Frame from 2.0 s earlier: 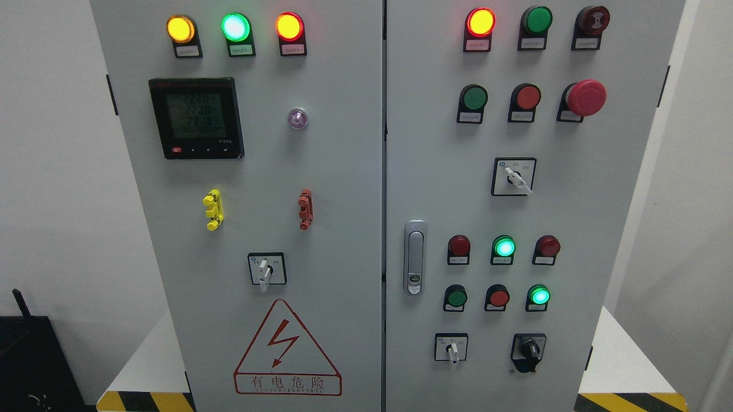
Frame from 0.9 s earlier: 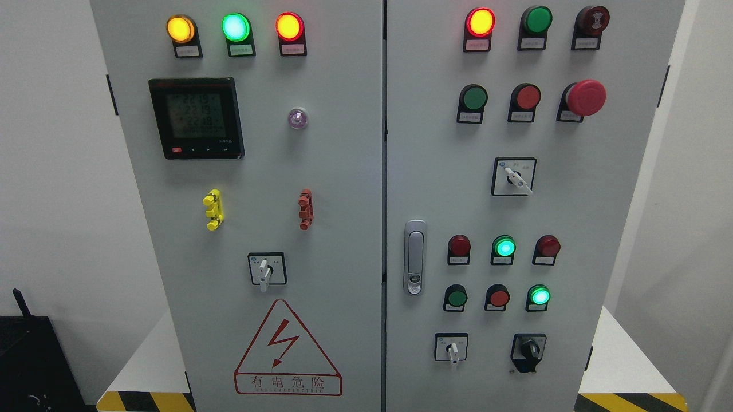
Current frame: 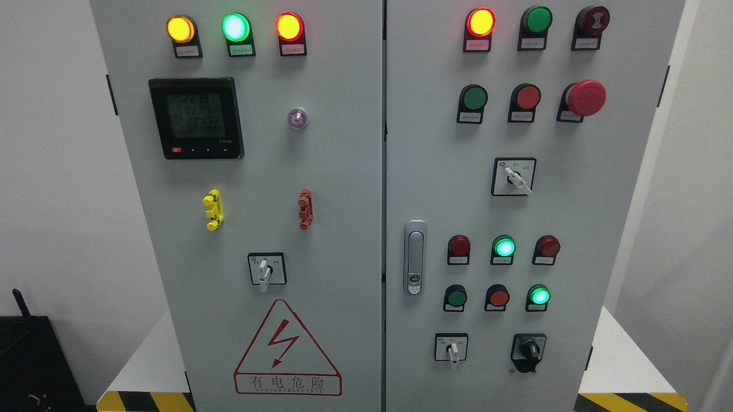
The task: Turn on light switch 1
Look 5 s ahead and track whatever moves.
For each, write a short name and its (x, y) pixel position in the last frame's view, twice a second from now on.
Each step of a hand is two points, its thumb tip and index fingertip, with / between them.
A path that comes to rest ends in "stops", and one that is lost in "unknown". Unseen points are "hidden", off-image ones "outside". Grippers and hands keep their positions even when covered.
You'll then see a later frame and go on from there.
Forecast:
grey robot hand: outside outside outside outside outside (241, 373)/(232, 365) (262, 345)/(248, 340) (274, 327)/(257, 323) (280, 315)/(262, 313) (278, 307)/(261, 307) (275, 300)/(259, 301)

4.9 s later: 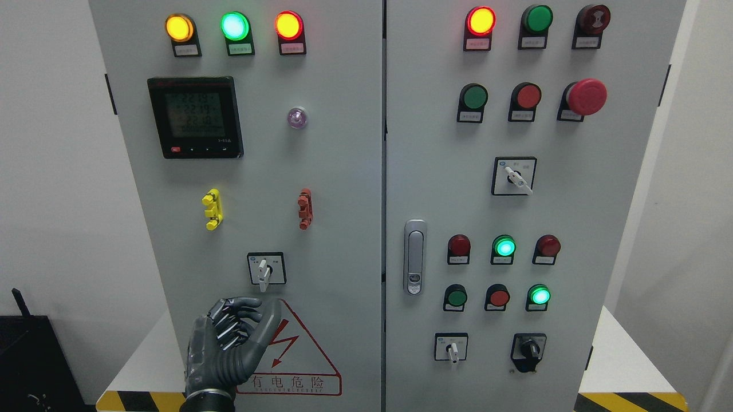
grey robot hand: (276, 301)/(260, 302) (272, 296)/(257, 298) (269, 291)/(254, 294) (265, 283)/(250, 288) (268, 277)/(255, 285) (269, 275)/(257, 283) stops

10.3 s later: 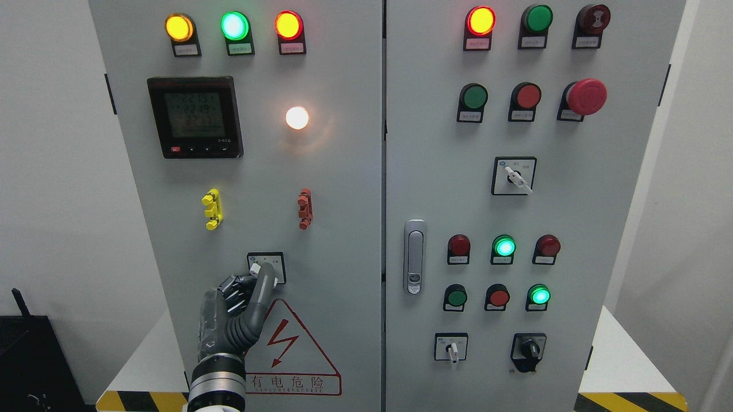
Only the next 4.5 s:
grey robot hand: (268, 264)/(255, 278) (265, 274)/(254, 288) (263, 285)/(252, 297) (255, 324)/(244, 332) outside outside outside outside outside outside

